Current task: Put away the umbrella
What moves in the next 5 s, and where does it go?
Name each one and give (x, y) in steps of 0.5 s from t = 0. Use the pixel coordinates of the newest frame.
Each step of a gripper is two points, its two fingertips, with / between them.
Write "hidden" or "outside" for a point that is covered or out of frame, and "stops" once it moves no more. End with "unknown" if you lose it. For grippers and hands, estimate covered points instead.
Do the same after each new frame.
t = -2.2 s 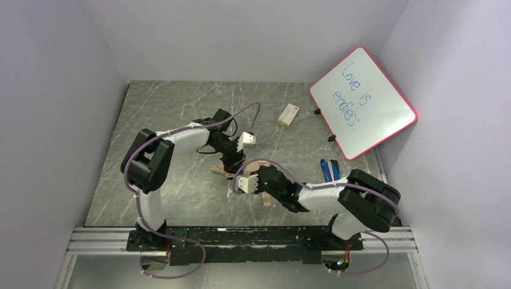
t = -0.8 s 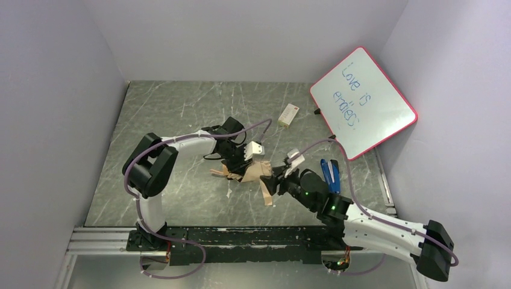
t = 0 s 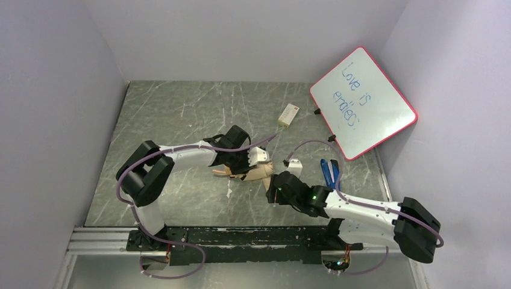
robot's right gripper: (267, 193)/(280, 193) (267, 191)/(280, 191) (266, 192)/(278, 191) (270, 189)/(274, 189) (267, 193)/(268, 193) (260, 203)/(260, 203) (261, 208)/(261, 208) (261, 214)/(266, 208) (259, 209)/(271, 203) (286, 175)/(299, 177) (282, 137)/(297, 141)

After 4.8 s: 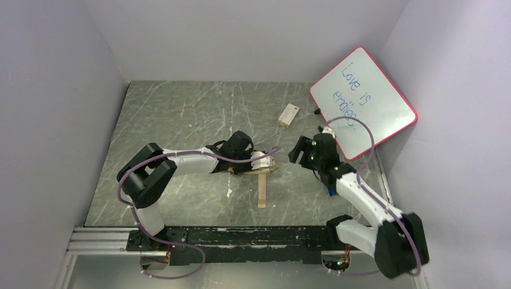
beige and black folding umbrella: (251, 168) (250, 170) (249, 172) (248, 175) (248, 175) (246, 174) (245, 172) (243, 168) (241, 170) stops
robot's left gripper: (249, 164)/(249, 169) (250, 163)/(250, 169) (249, 165)/(249, 170) (247, 168)/(247, 172) (248, 168)/(247, 172) (247, 168)/(247, 172) (246, 166)/(245, 171) (238, 154)/(246, 173) (203, 133)/(223, 148) (219, 121)/(234, 139) (242, 144)/(245, 161)
robot's right gripper: (289, 154)/(305, 159) (271, 126)/(285, 121) (264, 146)/(268, 131) (263, 168)/(264, 152) (262, 180)/(261, 164) (261, 181)/(261, 169) (261, 176)/(261, 171) stops

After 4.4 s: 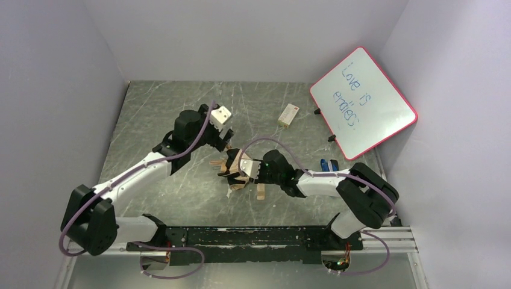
beige and black folding umbrella: (238, 168) (239, 171) (240, 173) (240, 175) (242, 177) (243, 178) (244, 177) (244, 176) stops
robot's left gripper: (215, 119)/(231, 135) (240, 140)/(244, 159) (243, 159)/(244, 176) (244, 170)/(244, 180) (245, 175)/(245, 180) (244, 174)/(244, 179) stops
robot's right gripper: (259, 174)/(260, 167) (261, 176)/(262, 169) (260, 177)/(261, 169) (260, 177)/(261, 169) (263, 180)/(265, 169) (262, 179)/(271, 167) (263, 176)/(277, 169) (264, 190)/(279, 188) (254, 193)/(270, 192) (255, 189)/(265, 189) (258, 189)/(263, 189)

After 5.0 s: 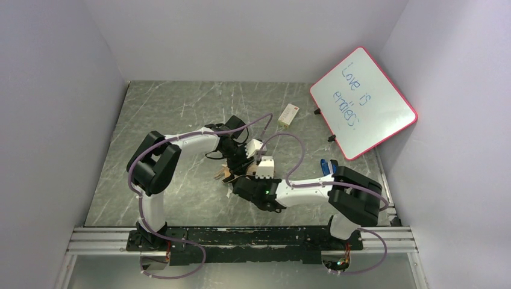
robot's left gripper: (243, 171)/(244, 176) (243, 170)/(244, 175) (243, 170)/(244, 175) (242, 162)/(243, 167) (241, 158)/(243, 163) stops
robot's right gripper: (259, 188)/(263, 189) (267, 188)/(267, 188) (264, 199)/(264, 199) (256, 218)/(256, 218) (258, 205)/(262, 202) (270, 180)/(282, 182) (268, 174)/(278, 177) (262, 174)/(271, 176) (264, 178)/(272, 182) (259, 176)/(267, 180) (254, 175)/(261, 180)

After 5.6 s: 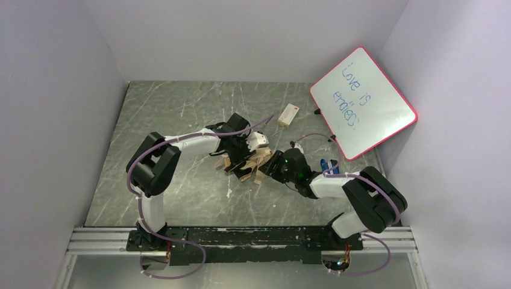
robot's right gripper: (260, 168)/(268, 172) (263, 163)/(272, 166) (257, 164)/(264, 166) (257, 163)/(263, 166) (259, 158)/(266, 161) (257, 169)/(261, 170) (264, 166)/(272, 168) (293, 127)/(306, 129) (289, 117)/(303, 118) (278, 132)/(290, 131) (271, 173)/(281, 176)

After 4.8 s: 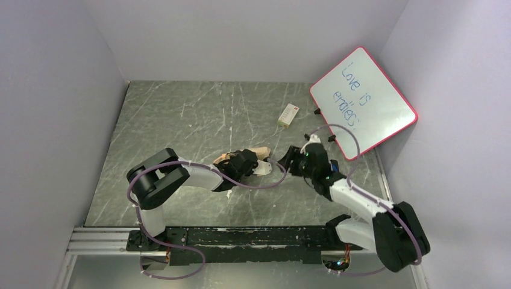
robot's right gripper: (277, 163)/(288, 165) (271, 174)/(278, 179) (262, 170)/(267, 175) (259, 169)/(262, 174) (264, 167)/(267, 172) (262, 167)/(265, 171) (260, 168)/(263, 172) (257, 166)/(259, 169) (261, 169)/(261, 169) stops

